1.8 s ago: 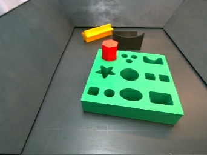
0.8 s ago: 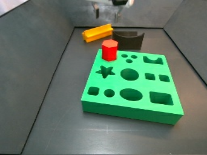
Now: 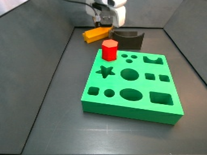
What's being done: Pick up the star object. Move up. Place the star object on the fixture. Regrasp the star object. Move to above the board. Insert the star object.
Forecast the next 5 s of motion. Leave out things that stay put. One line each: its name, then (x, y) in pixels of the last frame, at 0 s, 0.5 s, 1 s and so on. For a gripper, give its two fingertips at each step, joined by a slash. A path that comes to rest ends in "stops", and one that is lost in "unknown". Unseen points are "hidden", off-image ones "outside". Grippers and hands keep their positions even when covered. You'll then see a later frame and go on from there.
yellow star peg: (98, 34) (98, 34) (98, 34) (97, 35) (99, 36) (99, 31) (99, 21) (100, 9) hidden hidden hidden
gripper: (110, 37)/(98, 31) (109, 40)/(97, 34) (106, 40)/(94, 34) (102, 39)/(97, 36) (104, 39)/(99, 36) (105, 34)/(99, 31) (105, 26)/(99, 24) (106, 14)/(99, 12) (105, 1)/outside outside outside

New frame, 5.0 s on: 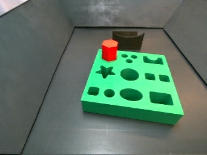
yellow star peg: hidden hidden (130, 1) (131, 3) (130, 10) (130, 24) (130, 29) stops
gripper: outside outside (136, 4)/(126, 4) (137, 4)/(127, 5) (136, 14)/(126, 14) (134, 31)/(125, 31) (134, 36)/(125, 36) (140, 34)/(121, 34) (143, 19)/(123, 19) (148, 7)/(125, 7) outside

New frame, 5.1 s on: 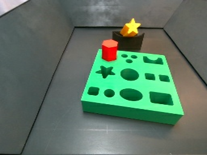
yellow star peg: (130, 30) (130, 30) (130, 30) (130, 30) (130, 30) (130, 30) (130, 30) (129, 29) (129, 29) (134, 15) (135, 5)
gripper: outside outside outside outside outside outside (146, 3)/(123, 2) (143, 21)/(121, 21) (136, 31)/(127, 32) (141, 15)/(132, 15) outside

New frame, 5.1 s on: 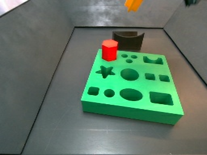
yellow star peg: (135, 3) (130, 2) (115, 5) (102, 7) (101, 11) (106, 24) (106, 32) (108, 41) (110, 45) (112, 48) (111, 58)
gripper: outside outside outside outside outside (116, 5)/(98, 2) (113, 21)/(98, 16) (114, 35)/(101, 29) (116, 40)/(104, 34) (117, 39)/(105, 34) (116, 54)/(105, 47)

